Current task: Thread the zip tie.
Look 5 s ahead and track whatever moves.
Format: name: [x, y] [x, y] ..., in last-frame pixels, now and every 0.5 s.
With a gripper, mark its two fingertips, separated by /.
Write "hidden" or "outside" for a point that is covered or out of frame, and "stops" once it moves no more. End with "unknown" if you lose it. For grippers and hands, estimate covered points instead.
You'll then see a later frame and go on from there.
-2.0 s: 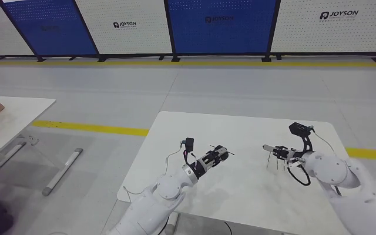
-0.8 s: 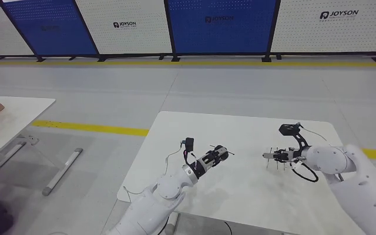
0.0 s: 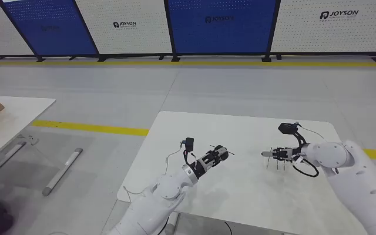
robot's right gripper: [261, 154]/[285, 155] [267, 153]/[281, 156] [271, 154]/[283, 158] [272, 155]/[283, 158] [272, 156]/[281, 159] [272, 156]/[280, 159] [272, 157]/[280, 160] [276, 160]/[276, 161] [276, 158]/[276, 159] [275, 156]/[275, 156] [274, 155]/[274, 155]

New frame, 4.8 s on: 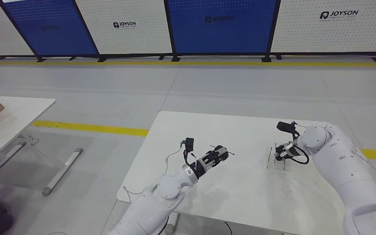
black zip tie: [275, 154] [275, 152] [276, 151] [280, 152] [281, 153] [281, 155] [281, 153] [281, 142] stops
robot's right gripper: [274, 156]/[275, 156] [273, 155]/[273, 155] [276, 152]/[276, 152] [279, 154]/[280, 154] [277, 153]/[278, 153] [278, 156]/[278, 156] [277, 154]/[278, 154] [277, 142]/[277, 142] stops

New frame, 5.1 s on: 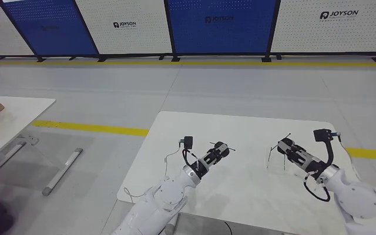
black zip tie: [281, 142] [270, 137] [270, 137] [270, 139] [264, 140] [256, 140] [251, 141] [245, 141] stops
robot's left gripper: [227, 144]/[227, 144] [222, 140]/[222, 140] stops
robot's right gripper: [277, 142]/[277, 142] [266, 137]/[267, 137] [266, 137]/[266, 137] [266, 139]/[266, 139] [262, 139]/[262, 139] [254, 139]/[254, 139] [244, 142]/[244, 142] [242, 140]/[242, 140] stops

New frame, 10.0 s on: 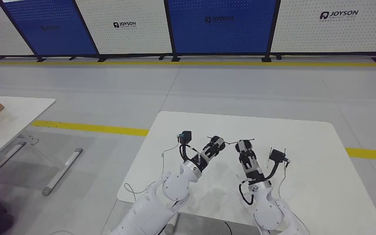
robot's right gripper: [239, 140]/[239, 140] [240, 141]/[240, 141] [238, 140]/[239, 140] [234, 141]/[234, 141] [231, 141]/[232, 141] [231, 139]/[232, 139] [233, 140]/[233, 140] [234, 141]/[235, 141] [233, 141]/[233, 141] [237, 141]/[237, 141] [237, 141]/[237, 141]

